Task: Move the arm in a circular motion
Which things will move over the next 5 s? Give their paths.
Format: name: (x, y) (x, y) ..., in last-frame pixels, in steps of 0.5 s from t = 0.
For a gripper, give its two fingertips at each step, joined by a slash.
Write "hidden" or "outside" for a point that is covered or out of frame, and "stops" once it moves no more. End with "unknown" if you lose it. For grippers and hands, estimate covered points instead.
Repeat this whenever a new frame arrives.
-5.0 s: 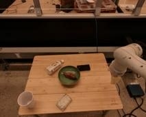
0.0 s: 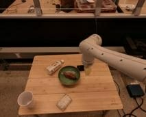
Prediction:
robot's right gripper: (86, 76)/(83, 64) (90, 77)/(87, 65) (86, 84)/(82, 71) (80, 80)/(76, 68) (76, 77)/(71, 65) (81, 72)/(76, 61) (88, 76)/(84, 64) (88, 78)/(83, 66) (85, 84)/(80, 72) (78, 80)/(73, 68) (75, 76)/(69, 66)

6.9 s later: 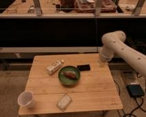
robot's right gripper: (101, 72)/(98, 60) (113, 83)/(110, 68) (108, 90)/(102, 74) (92, 92)/(84, 76) (77, 95)/(68, 79) (73, 85)/(64, 71) (67, 77)/(58, 66) (72, 77)/(64, 65) (81, 76)/(74, 64) (84, 73)/(76, 61) (87, 80)/(80, 67)

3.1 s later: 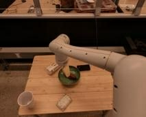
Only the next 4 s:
robot's right gripper: (67, 77)/(58, 66) (74, 77)/(66, 65) (82, 74)/(75, 63) (84, 74)/(77, 62) (87, 80)/(80, 67) (83, 81)/(75, 68) (83, 77)/(75, 65) (85, 78)/(77, 65) (87, 79)/(80, 66)

